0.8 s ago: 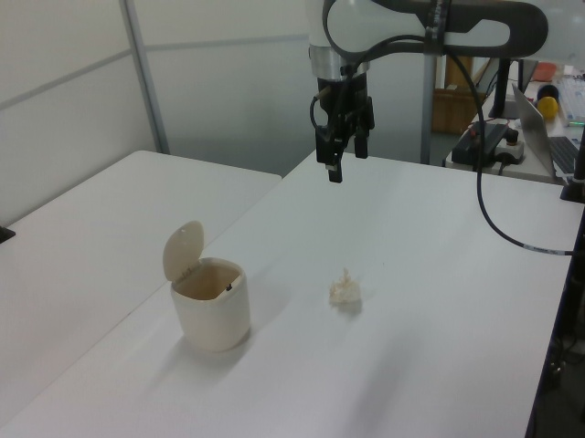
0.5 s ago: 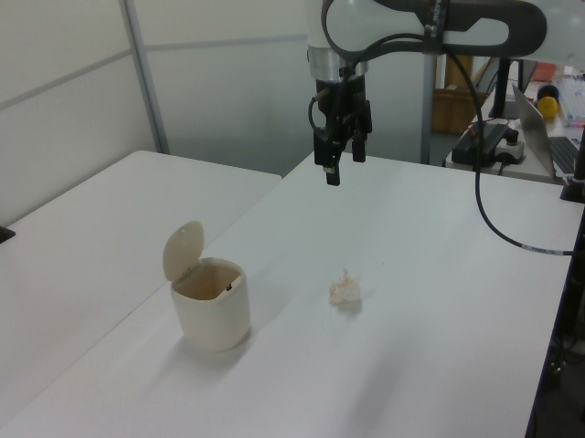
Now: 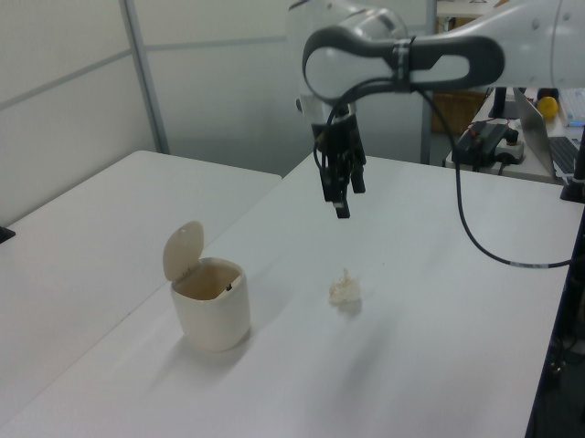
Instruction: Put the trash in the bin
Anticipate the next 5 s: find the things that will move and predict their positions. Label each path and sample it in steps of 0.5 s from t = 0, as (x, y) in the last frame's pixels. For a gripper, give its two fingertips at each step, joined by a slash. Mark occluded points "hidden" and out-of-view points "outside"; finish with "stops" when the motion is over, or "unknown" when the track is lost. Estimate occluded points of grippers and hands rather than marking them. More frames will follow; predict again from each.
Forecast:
crumpled white paper: (345, 290) (345, 290) (345, 290) (346, 292) (335, 269) (266, 248) (211, 253) (190, 276) hidden hidden hidden
gripper: (360, 194)/(345, 217) (354, 238)/(342, 264) (361, 263)/(356, 284) (362, 284)/(360, 294) (351, 273)/(351, 273) (294, 246)/(293, 246) (216, 260)/(216, 260) (209, 266)/(202, 278) (272, 222)/(257, 247) (353, 155)/(333, 178) (373, 147)/(348, 167)

